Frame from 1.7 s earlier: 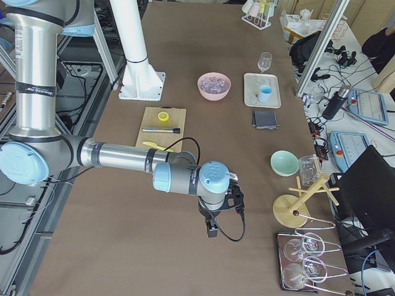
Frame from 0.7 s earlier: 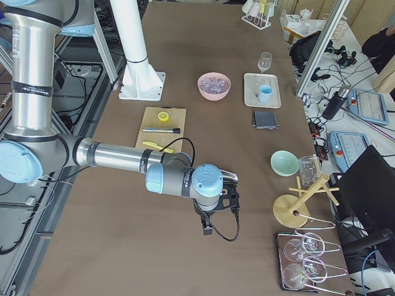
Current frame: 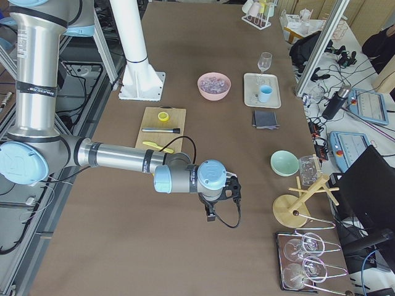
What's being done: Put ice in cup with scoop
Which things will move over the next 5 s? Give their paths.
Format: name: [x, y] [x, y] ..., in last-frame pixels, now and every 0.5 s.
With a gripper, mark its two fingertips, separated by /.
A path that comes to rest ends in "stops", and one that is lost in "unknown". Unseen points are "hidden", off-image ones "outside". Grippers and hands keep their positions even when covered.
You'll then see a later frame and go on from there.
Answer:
metal scoop: [219, 179] [219, 179] [219, 179] [219, 179] [219, 179] [220, 179] [221, 175] [225, 155] [230, 136] [228, 117] [222, 99]
robot's left gripper: outside/[219, 2] outside/[219, 3] [223, 6]/[219, 10] [227, 21]/[219, 24] [217, 46]/[206, 47] [209, 63]/[197, 62] [214, 72]/[201, 71] [218, 76]/[205, 75] [219, 75]/[206, 75] [220, 79]/[207, 79] [220, 83]/[207, 83]
robot's right gripper: [207, 193]/[209, 215] [212, 176]/[213, 196] [207, 168]/[208, 186] [201, 169]/[201, 186] [196, 171]/[197, 187] [196, 177]/[197, 185] [198, 177]/[198, 181] [199, 162]/[199, 166] [212, 145]/[214, 148] [216, 129]/[220, 131] [215, 112]/[220, 112]

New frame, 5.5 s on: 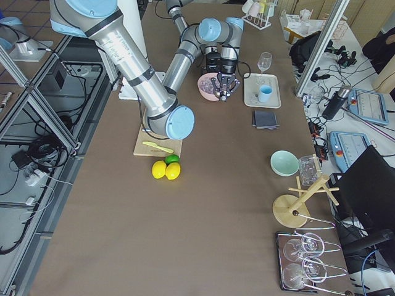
robot's right gripper: [220, 101]/[224, 102] [219, 93]/[223, 93] [219, 91]/[223, 92] [217, 90]/[221, 91] [218, 91]/[222, 91] [219, 93]/[223, 93] [219, 100]/[223, 100] [217, 104]/[220, 104] [217, 106]/[220, 106] [215, 105]/[219, 105] [213, 102]/[216, 102]

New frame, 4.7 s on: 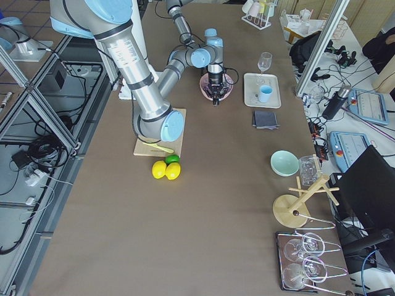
metal scoop: [217, 88] [224, 88] [230, 88] [244, 96] [253, 99] [256, 95] [259, 92] [261, 90] stops
robot's left gripper: [220, 83]/[207, 84] [220, 83]/[207, 84] [220, 83]/[207, 84] [221, 79]/[208, 80] [220, 67]/[207, 69] [222, 54]/[212, 58] [227, 45]/[217, 50] [226, 41]/[217, 46] [228, 25]/[222, 31] [225, 9]/[222, 14] outside/[221, 1]
robot's right gripper: [214, 104]/[218, 105] [212, 99]/[216, 99] [219, 100]/[222, 101] [232, 108]/[235, 109] [240, 107]/[243, 110] [241, 97]/[244, 99] [240, 95]/[243, 98] [245, 97]/[248, 99] [248, 94]/[250, 96] [247, 93]/[250, 95] [245, 92]/[248, 94]

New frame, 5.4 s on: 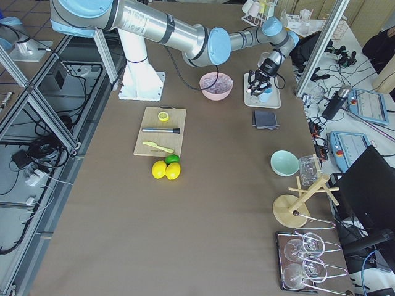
metal scoop: [262, 88] [264, 87] [267, 86] [266, 86] [266, 85] [260, 98] [249, 122] [239, 147] [230, 173] [227, 180] [226, 183]
robot's right gripper: [246, 93]/[250, 96] [247, 93]/[250, 96] [252, 93]/[255, 95] [254, 92]/[257, 95] [255, 88]/[258, 90] [243, 101]/[246, 104] [230, 126]/[231, 129] [209, 149]/[209, 153] [203, 171]/[202, 176] [202, 178]/[202, 183] [203, 178]/[202, 183]

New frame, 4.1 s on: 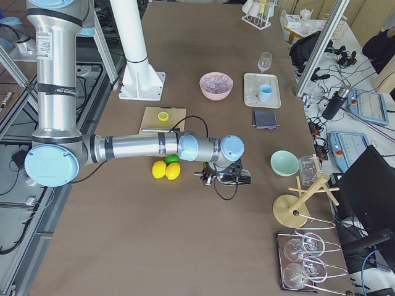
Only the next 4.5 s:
metal scoop: [228, 177] [227, 180] [226, 183] [225, 186] stops
robot's right gripper: [203, 174]/[202, 178] [203, 179]/[202, 183] [203, 178]/[202, 183] [202, 177]/[201, 182] [209, 164]/[206, 181] [227, 163]/[226, 183] [226, 175]/[228, 198] [206, 203]/[205, 228] [205, 206]/[204, 232] [205, 206]/[205, 232]

